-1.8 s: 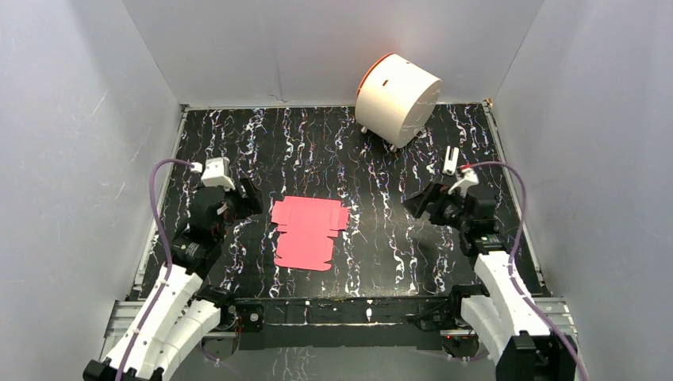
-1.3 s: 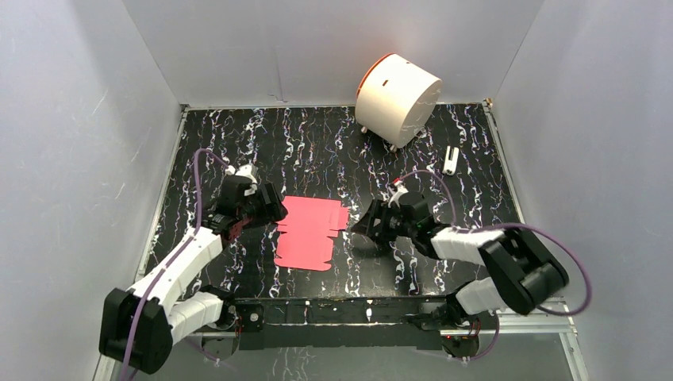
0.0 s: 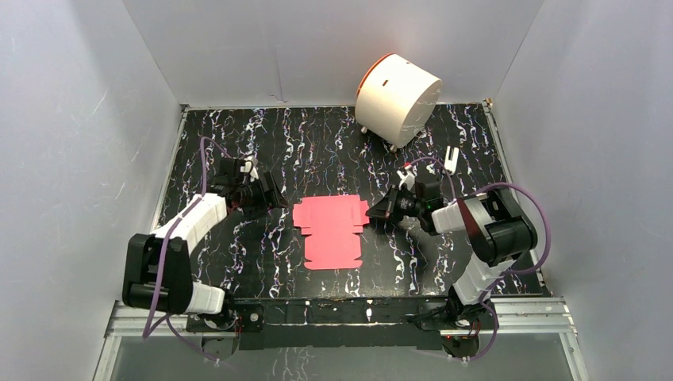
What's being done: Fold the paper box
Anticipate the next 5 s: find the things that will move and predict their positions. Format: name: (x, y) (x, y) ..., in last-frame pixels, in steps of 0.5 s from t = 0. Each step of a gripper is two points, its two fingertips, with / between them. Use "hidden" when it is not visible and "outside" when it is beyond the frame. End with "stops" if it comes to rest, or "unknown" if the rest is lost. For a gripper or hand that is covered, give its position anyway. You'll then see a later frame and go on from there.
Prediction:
flat pink paper box: (331, 231) (334, 240) (333, 241) (332, 240) (332, 240) (332, 241) (332, 242) (330, 244) (327, 246) stops
robot's left gripper: (268, 214)/(288, 205) (286, 211)/(299, 203) (296, 210)/(304, 204) (300, 211)/(304, 208) (301, 211)/(305, 208) (302, 211)/(306, 208) (305, 209)/(306, 208) (303, 210)/(304, 209) (301, 213)/(302, 213) (300, 214)/(301, 213) (303, 213)/(307, 212)
robot's right gripper: (367, 212)/(367, 212) (367, 219)/(367, 219) (366, 216)/(366, 216) (366, 217)/(366, 217) (366, 218)/(366, 218) (366, 219)/(366, 219) (366, 219)/(366, 219) (364, 217)/(366, 218) (351, 201)/(358, 199) (326, 213)/(333, 211) (323, 212)/(329, 211)

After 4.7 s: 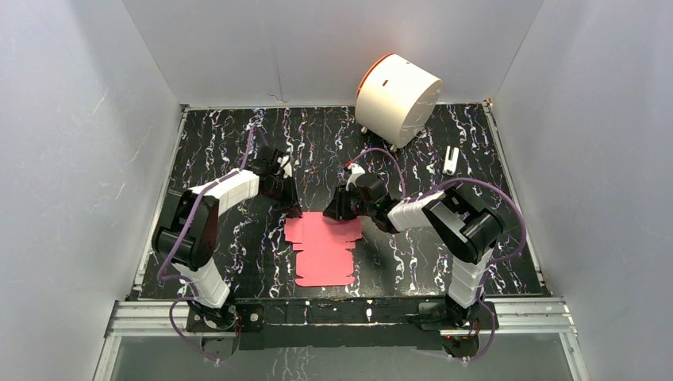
robot's left gripper: (300, 213)/(302, 213) (306, 214)/(310, 214) (301, 209)/(307, 208) (283, 231)/(296, 227) (287, 248)/(301, 242) (288, 249)/(302, 242) (293, 248)/(306, 241) (284, 247)/(296, 238) (292, 248)/(302, 238) (294, 246)/(301, 237) (297, 239)/(300, 235)
robot's right gripper: (324, 212)/(330, 211) (322, 212)/(329, 210) (324, 211)/(331, 210) (329, 212)/(341, 209) (337, 227)/(352, 224) (352, 225)/(368, 224) (349, 227)/(358, 229) (353, 224)/(353, 224) stops

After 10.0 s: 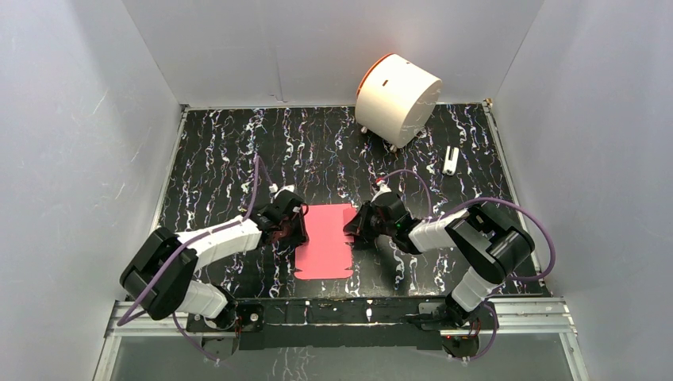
robot's left gripper: (301, 240)/(308, 238) (304, 239)/(313, 239) (292, 231)/(303, 227) (281, 228)/(292, 222) (291, 228)/(295, 225) (298, 223)/(303, 220) (310, 227)/(316, 224) (302, 220)/(310, 217) (306, 209)/(317, 206) (311, 219)/(322, 216) (310, 225)/(321, 221)
robot's right gripper: (345, 227)/(345, 227) (346, 224)/(346, 224) (349, 226)/(350, 226) (349, 227)/(349, 227) (348, 228)/(349, 228) (347, 227)/(347, 227) (346, 227)/(347, 227) (346, 227)/(348, 228) (350, 217)/(366, 218) (346, 200)/(363, 202) (341, 204)/(356, 206)

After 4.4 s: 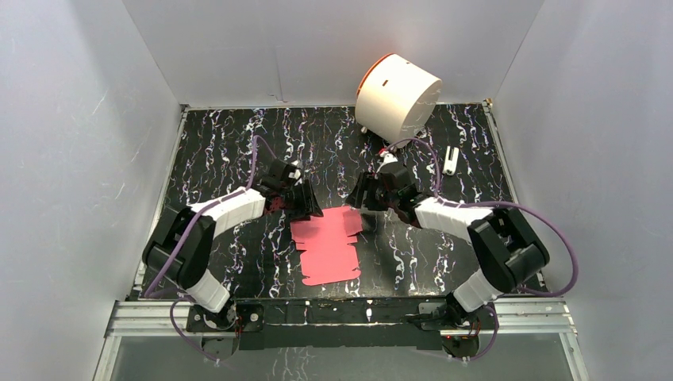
robot's left gripper: (311, 218)/(322, 215) (310, 225)/(321, 222) (285, 200)/(297, 195) (291, 216)/(301, 211) (299, 216)/(300, 215) (298, 207)/(299, 206) stops
robot's right gripper: (347, 200)/(364, 202) (342, 204)/(357, 206) (342, 204)/(358, 207) (342, 205)/(356, 207) (342, 205)/(356, 207) (345, 203)/(360, 205) (343, 199)/(354, 201) (343, 202)/(350, 203) (345, 206)/(349, 206) (347, 206)/(348, 206) (344, 199)/(344, 199)

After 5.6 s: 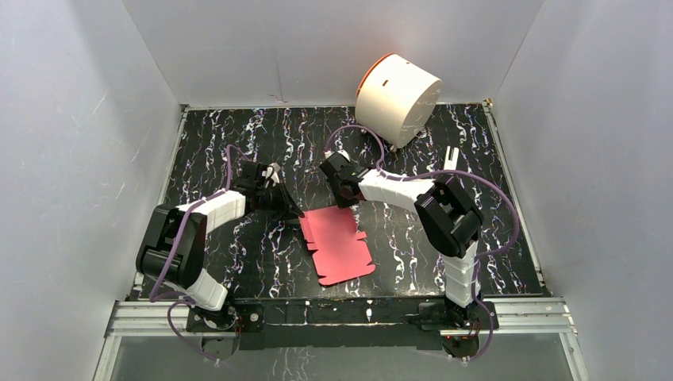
flat pink paper box: (336, 243) (336, 242) (336, 242) (338, 242) (340, 240) (343, 236) (342, 230) (340, 232) stops
robot's left gripper: (302, 215)/(303, 214) (296, 218)/(302, 214) (293, 228)/(301, 222) (303, 236)/(310, 232) (307, 232)/(309, 230) (311, 226)/(313, 224) (309, 222)/(312, 219) (296, 233)/(305, 226) (298, 251)/(308, 244) (311, 246)/(317, 240) (313, 241)/(314, 240)
robot's right gripper: (346, 203)/(348, 203) (348, 192)/(362, 190) (355, 213)/(373, 212) (355, 221)/(372, 222) (358, 224)/(375, 226) (361, 225)/(375, 228) (360, 224)/(373, 229) (358, 224)/(371, 229) stops

